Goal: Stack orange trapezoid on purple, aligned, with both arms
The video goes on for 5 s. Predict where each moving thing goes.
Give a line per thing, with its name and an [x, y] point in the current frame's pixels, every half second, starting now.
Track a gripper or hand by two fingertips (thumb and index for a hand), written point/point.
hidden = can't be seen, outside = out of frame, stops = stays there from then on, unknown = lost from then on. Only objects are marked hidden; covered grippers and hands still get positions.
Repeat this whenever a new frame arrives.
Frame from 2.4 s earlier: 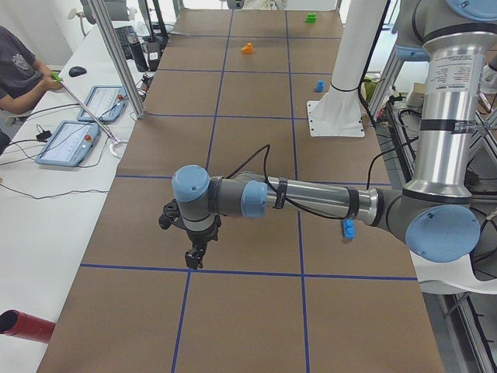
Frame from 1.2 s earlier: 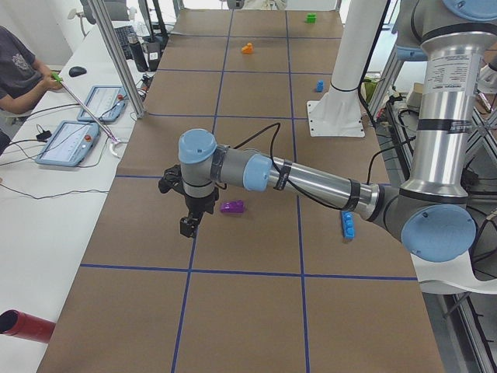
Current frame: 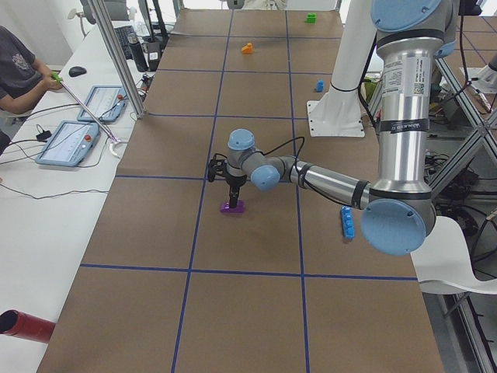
purple trapezoid block: [232, 207] [232, 206] [232, 205] [233, 189] [233, 157] [232, 129] [232, 119] [232, 110] stops
robot's left gripper: [232, 207]/[234, 189] [234, 215]/[236, 198] [237, 214]/[238, 202] [241, 198]/[242, 192] [236, 155]/[238, 149] [237, 123]/[239, 118] [234, 107]/[237, 103] [234, 113]/[238, 110] [234, 117]/[238, 113] [228, 113]/[238, 104] [221, 104]/[232, 94]

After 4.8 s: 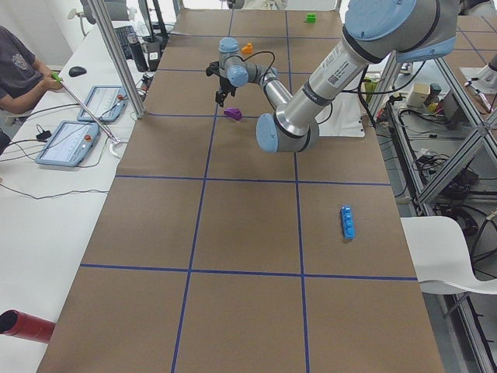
person's hand: [59, 81]/[62, 85] [59, 81]/[62, 85] [59, 81]/[62, 85] [59, 81]/[62, 85] [59, 81]/[62, 85] [59, 81]/[62, 85] [59, 81]/[62, 85] [59, 81]/[62, 85] [59, 81]/[62, 85] [53, 78]/[57, 85] [47, 76]/[51, 85]
robot's left gripper: [223, 107]/[233, 98] [219, 95]/[229, 85] [219, 94]/[229, 83] [219, 95]/[229, 84] [219, 96]/[229, 86] [219, 98]/[230, 87] [219, 98]/[230, 87] [219, 98]/[230, 87] [220, 101]/[231, 90] [213, 116]/[225, 105] [196, 153]/[211, 141]
robot's right gripper: [232, 9]/[235, 4] [236, 24]/[238, 19] [243, 39]/[244, 33] [248, 47]/[249, 40] [249, 51]/[250, 44] [250, 52]/[250, 46] [250, 52]/[250, 47] [250, 52]/[250, 49] [244, 48]/[245, 45] [227, 44]/[229, 41] [222, 64]/[225, 61]

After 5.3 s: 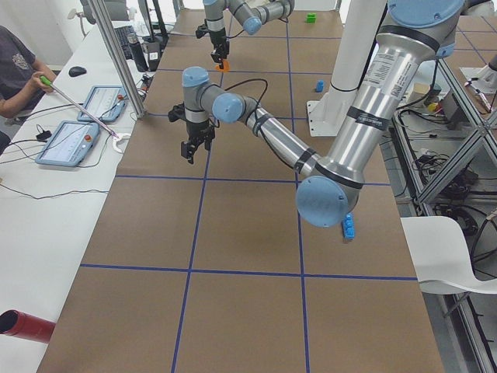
orange trapezoid block: [223, 66] [227, 79] [232, 91] [236, 104] [237, 105] stops
robot's left gripper: [190, 179]/[206, 166] [193, 208]/[208, 192] [196, 219]/[211, 201] [197, 221]/[211, 203] stops
robot's right gripper: [226, 76]/[229, 72] [234, 90]/[237, 86] [233, 103]/[237, 100] [235, 107]/[239, 104] stops

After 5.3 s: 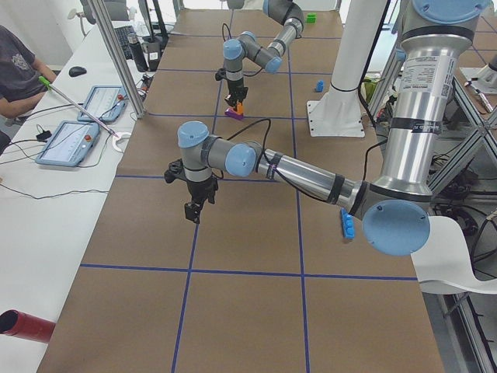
robot's left gripper: [197, 222]/[211, 204] [198, 224]/[212, 205] [198, 224]/[212, 206] [197, 224]/[211, 205] [198, 224]/[212, 206] [199, 226]/[213, 208] [198, 237]/[214, 218] [206, 265]/[222, 242] [208, 274]/[224, 250] stops
robot's right gripper: [236, 111]/[241, 108] [236, 112]/[241, 109] [236, 113]/[241, 110] [232, 112]/[243, 105] [223, 91]/[234, 84] [220, 57]/[228, 49] [226, 28]/[228, 20] [241, 11]/[240, 4] [245, 12]/[244, 6] [245, 14]/[244, 7] [244, 9]/[244, 3]

